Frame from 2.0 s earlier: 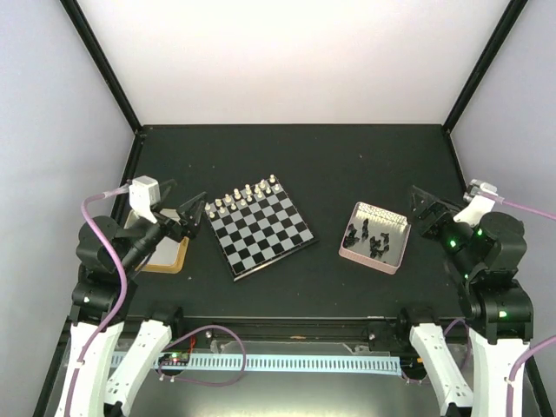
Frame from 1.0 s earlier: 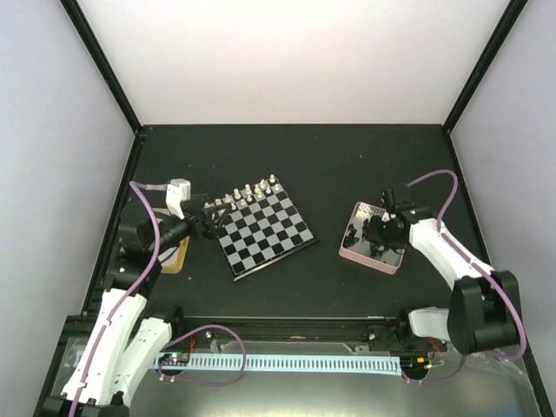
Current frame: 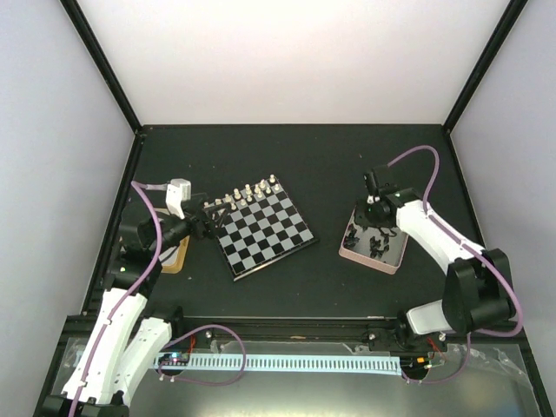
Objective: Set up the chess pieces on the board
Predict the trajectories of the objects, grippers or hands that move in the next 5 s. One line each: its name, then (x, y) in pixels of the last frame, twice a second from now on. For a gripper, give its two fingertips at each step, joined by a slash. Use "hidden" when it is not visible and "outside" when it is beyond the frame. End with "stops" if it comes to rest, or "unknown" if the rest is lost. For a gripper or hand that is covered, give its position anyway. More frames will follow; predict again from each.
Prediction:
left gripper: (208, 195)/(232, 206) (201, 195)/(227, 204) stops
right gripper: (357, 226)/(361, 220) (313, 231)/(314, 225) (285, 236)/(284, 229) (282, 240)/(282, 233) (282, 245)/(283, 237) (284, 248)/(287, 239) (299, 234)/(298, 224) (356, 229)/(360, 220) (362, 231)/(366, 224) (361, 228)/(365, 222) (338, 227)/(339, 221)

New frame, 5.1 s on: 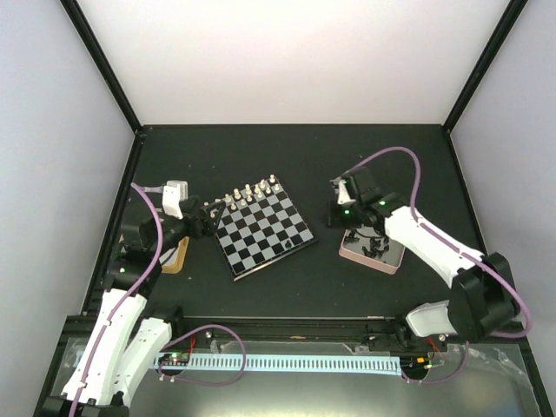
right gripper: (330, 227)/(330, 221) (319, 228)/(319, 222) (308, 230)/(308, 224) (300, 231)/(300, 224) (309, 224)/(309, 216) (332, 214)/(334, 206) (348, 220)/(350, 213) (362, 226)/(366, 220) (338, 223)/(339, 217) (299, 233)/(299, 227) (288, 236)/(288, 230)

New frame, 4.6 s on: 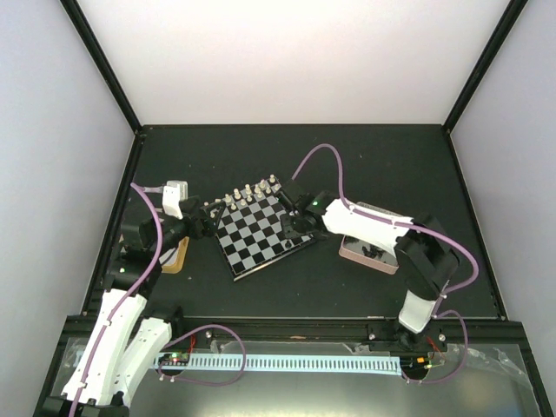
right gripper: (288, 236)/(288, 230) (288, 236)/(288, 230) (287, 236)/(288, 228) (298, 228)/(299, 220) (340, 234)/(343, 225) (365, 245)/(368, 236) (365, 243)/(369, 235) (367, 243)/(371, 236) (368, 241)/(372, 235) (356, 235)/(359, 229) (329, 231)/(330, 225)

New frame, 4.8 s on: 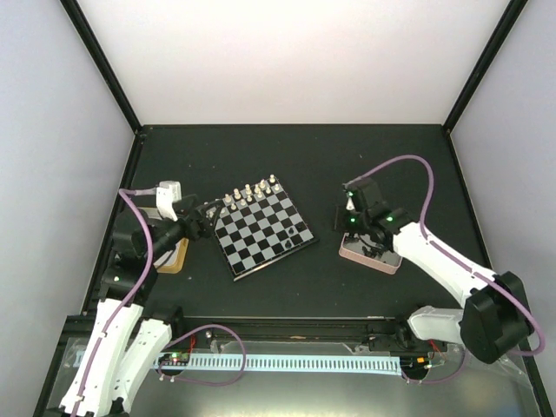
left gripper: (195, 195)/(222, 201) (188, 194)/(216, 198) (181, 193)/(210, 195) stops
right gripper: (336, 230)/(337, 224) (316, 233)/(317, 227) (296, 236)/(296, 230) (278, 238)/(279, 232) (315, 235)/(317, 228) (362, 231)/(365, 224) (378, 239)/(382, 232) (371, 232)/(374, 226) (309, 222)/(309, 216) (267, 235)/(266, 229) (272, 234)/(270, 227)

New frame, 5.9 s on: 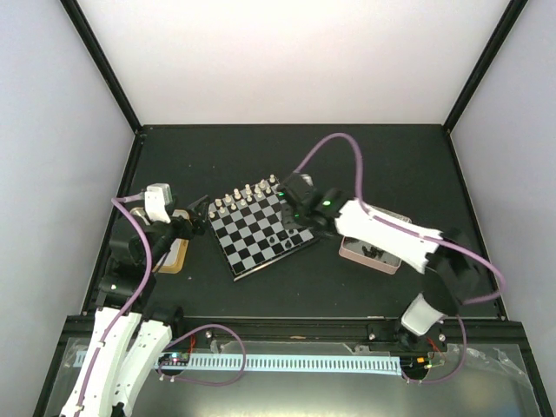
left gripper: (176, 195)/(208, 195) (182, 192)/(213, 193) (189, 189)/(218, 190) (196, 186)/(224, 188) (189, 183)/(217, 188) (186, 185)/(215, 185) (178, 188)/(206, 184) (174, 189)/(202, 184) (172, 189)/(200, 184) (172, 188)/(200, 183) (175, 186)/(204, 182)
right gripper: (286, 229)/(284, 222) (326, 231)/(326, 224) (352, 238)/(353, 231) (377, 244)/(381, 238) (349, 234)/(350, 228) (271, 239)/(269, 233) (258, 242)/(257, 236) (260, 246)/(260, 239) (259, 249)/(259, 242) (271, 248)/(272, 239) (335, 224)/(337, 215)

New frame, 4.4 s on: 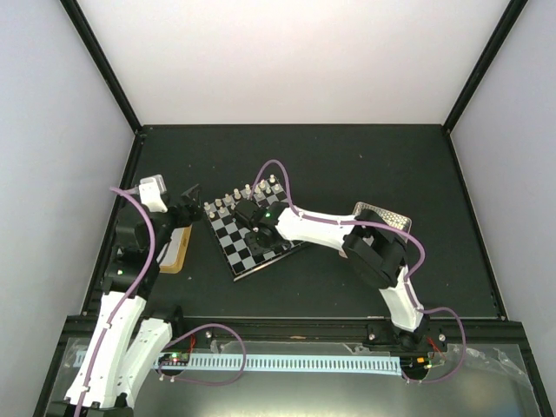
black chess knight: hidden (352, 229) (352, 229) hidden hidden hidden hidden hidden hidden (296, 239) (296, 239)
right gripper: (258, 253)/(258, 244) (322, 229)/(323, 220) (348, 232)/(351, 224) (350, 235)/(354, 227) (350, 234)/(354, 227) (350, 229)/(353, 223) (312, 234)/(312, 228) (296, 243)/(296, 237) (295, 242)/(296, 234) (306, 230)/(307, 221) (344, 231)/(347, 222)

